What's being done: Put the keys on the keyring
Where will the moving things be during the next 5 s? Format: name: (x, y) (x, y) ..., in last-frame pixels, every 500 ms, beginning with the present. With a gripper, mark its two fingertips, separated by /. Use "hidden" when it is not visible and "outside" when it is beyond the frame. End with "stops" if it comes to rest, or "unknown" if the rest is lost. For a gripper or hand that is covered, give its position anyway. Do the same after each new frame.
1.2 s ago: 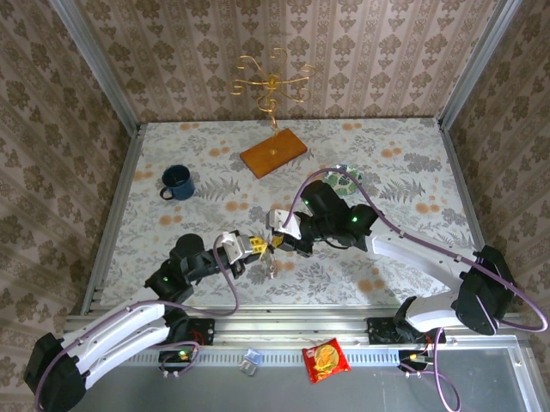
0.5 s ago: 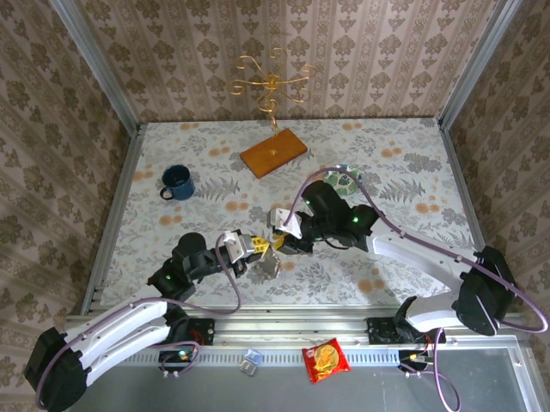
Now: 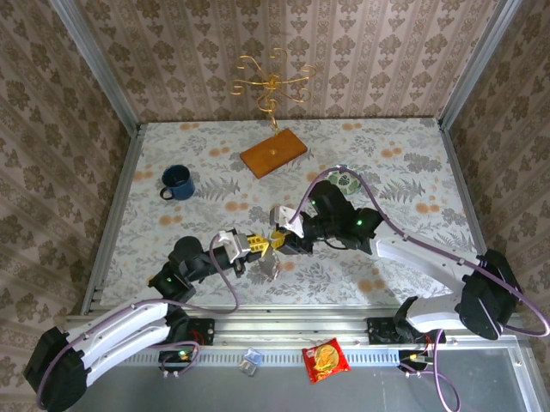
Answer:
robot's right gripper: (273, 246)/(273, 238) (270, 244)/(270, 240) (272, 245)/(272, 245) (272, 247)/(272, 246) (280, 250)/(280, 241) (277, 246)/(277, 242) (277, 247)/(277, 246) (282, 251)/(282, 239) (275, 257)/(276, 245) (275, 246)/(275, 245) (279, 238)/(279, 236)

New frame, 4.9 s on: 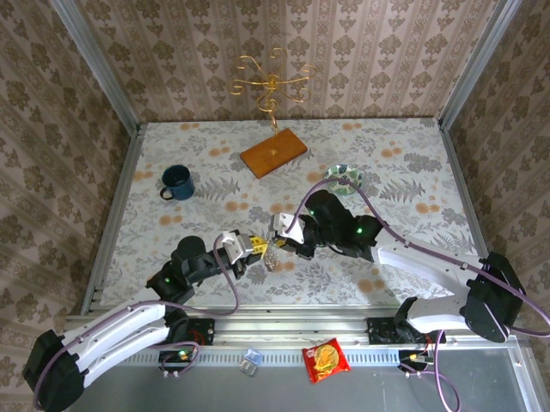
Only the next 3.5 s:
metal keyring plate with small rings: (270, 255) (275, 242) (239, 239) (247, 246) (268, 253) stops
robot's left gripper: (266, 242)/(267, 245) (243, 220)/(258, 239) (173, 205)/(199, 208) (172, 208)/(198, 209) (175, 212)/(202, 213) (160, 210)/(193, 207) (150, 211)/(182, 206) (158, 202)/(189, 199)
robot's right gripper: (278, 241)/(279, 239) (279, 230)/(279, 228) (234, 225)/(235, 223) (283, 250)/(283, 249) (314, 261)/(313, 253) (333, 208)/(345, 195) (369, 197)/(386, 195) (368, 193)/(386, 191)

